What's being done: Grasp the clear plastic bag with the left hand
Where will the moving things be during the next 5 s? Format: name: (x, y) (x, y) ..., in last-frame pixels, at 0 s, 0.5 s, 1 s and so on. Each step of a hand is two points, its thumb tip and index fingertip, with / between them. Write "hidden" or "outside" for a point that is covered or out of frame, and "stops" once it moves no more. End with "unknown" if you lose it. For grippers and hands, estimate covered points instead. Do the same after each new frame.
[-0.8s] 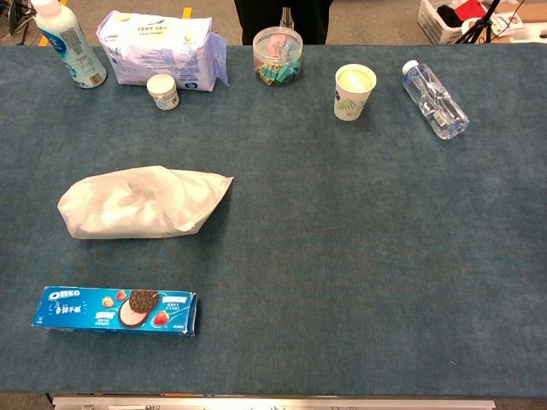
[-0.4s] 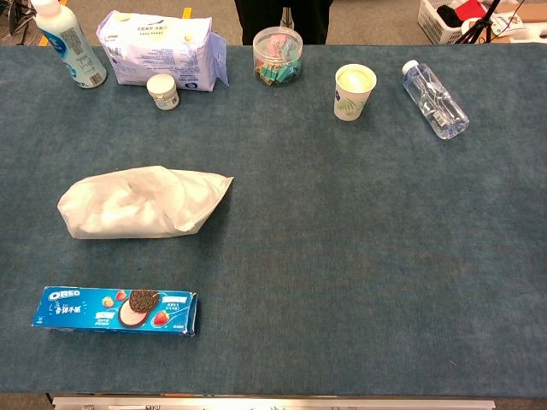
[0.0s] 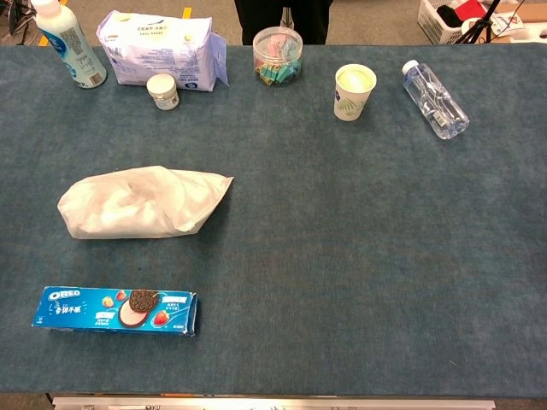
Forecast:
translucent white plastic bag: (142, 203) (142, 203) (142, 203) (142, 203) (143, 204) (144, 207) (146, 209) (147, 209) (149, 211) (152, 214) (153, 217)
left robot hand: outside outside (1, 244)/(9, 137) (38, 241)/(55, 143) (74, 236)/(96, 160) (93, 234)/(113, 183) (94, 231)/(107, 192) (95, 230)/(114, 187) (96, 231)/(116, 188) (93, 226)/(105, 198) (98, 236)/(111, 202)

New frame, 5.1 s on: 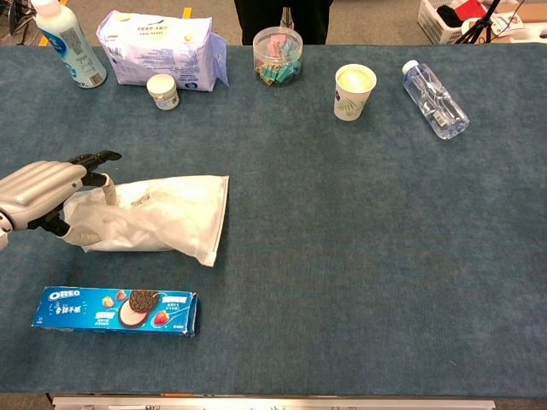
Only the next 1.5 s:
left robot hand: (99, 239)/(112, 204) (97, 244)/(115, 215) (80, 239)/(103, 175) (29, 238)/(42, 150)

